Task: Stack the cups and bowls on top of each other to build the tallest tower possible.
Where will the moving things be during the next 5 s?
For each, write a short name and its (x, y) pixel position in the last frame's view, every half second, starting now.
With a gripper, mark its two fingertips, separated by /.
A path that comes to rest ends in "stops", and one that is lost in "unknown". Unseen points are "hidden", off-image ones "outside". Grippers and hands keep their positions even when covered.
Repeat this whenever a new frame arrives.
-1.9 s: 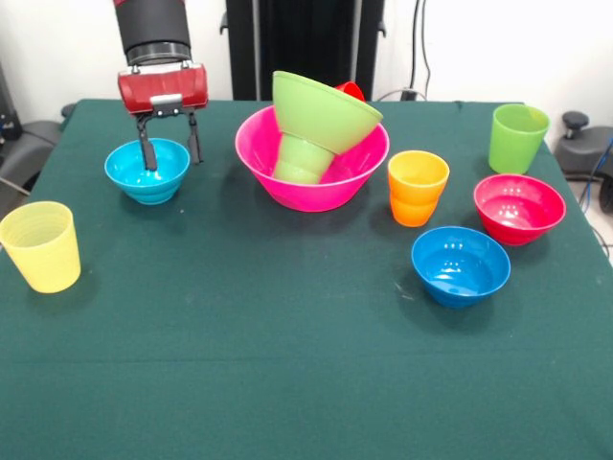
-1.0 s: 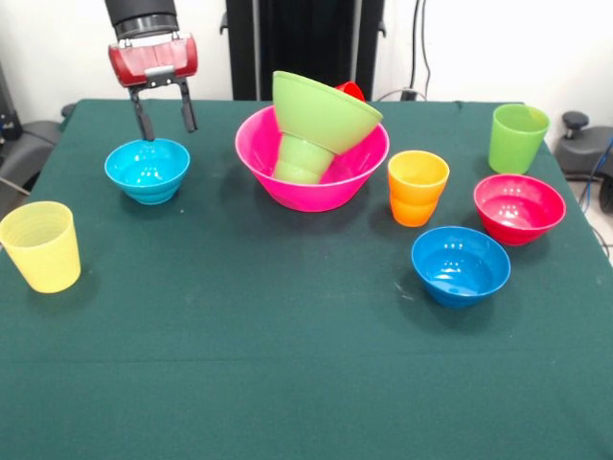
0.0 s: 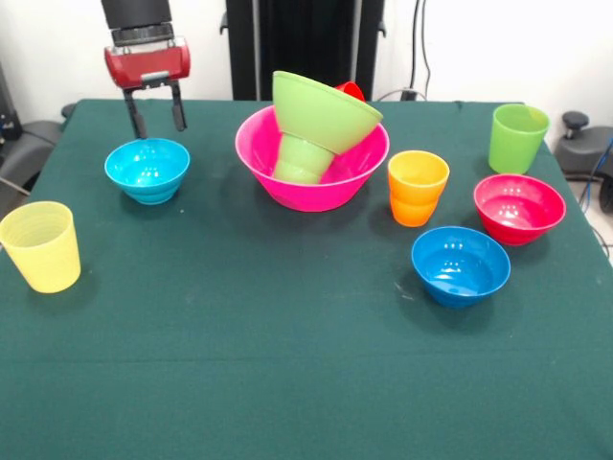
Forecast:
robot gripper: (141, 137)/(181, 129) (145, 130)/(183, 122) (139, 125)/(178, 117) (121, 120)/(161, 114) (109, 124)/(148, 119) (111, 141)/(150, 135) (113, 153)/(151, 146) (114, 155)/(153, 148) (131, 150)/(169, 143) (134, 135)/(170, 125) (119, 120)/(158, 111)

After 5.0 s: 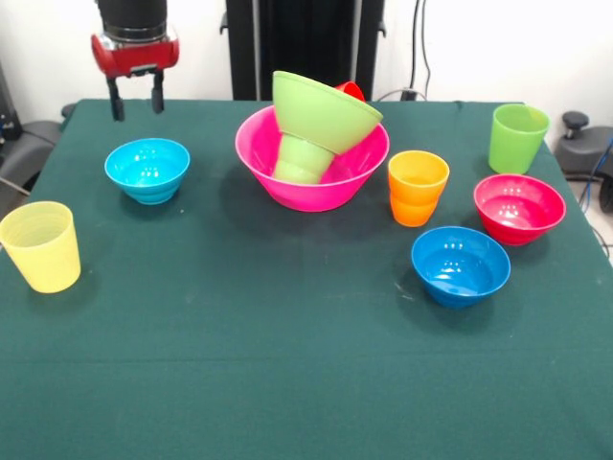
robot gripper: (119, 120)/(158, 111) (83, 97)/(120, 86) (85, 97)/(112, 81) (99, 108)/(124, 92) (112, 125)/(135, 108) (133, 139)/(153, 123) (140, 143)/(161, 127) (145, 142)/(165, 126) (155, 124)/(168, 106) (147, 105)/(159, 87) (134, 102)/(145, 83)

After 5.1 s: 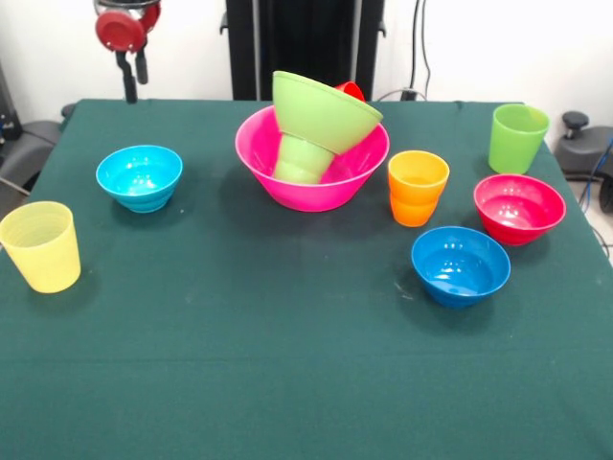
robot gripper: (131, 103)/(143, 82) (112, 128)/(127, 107) (105, 139)/(122, 117) (102, 144)/(120, 123) (110, 164)/(131, 145) (117, 170)/(139, 151) (117, 181)/(142, 165) (113, 193)/(140, 179) (111, 205)/(138, 191) (113, 212)/(138, 197) (110, 212)/(138, 197)

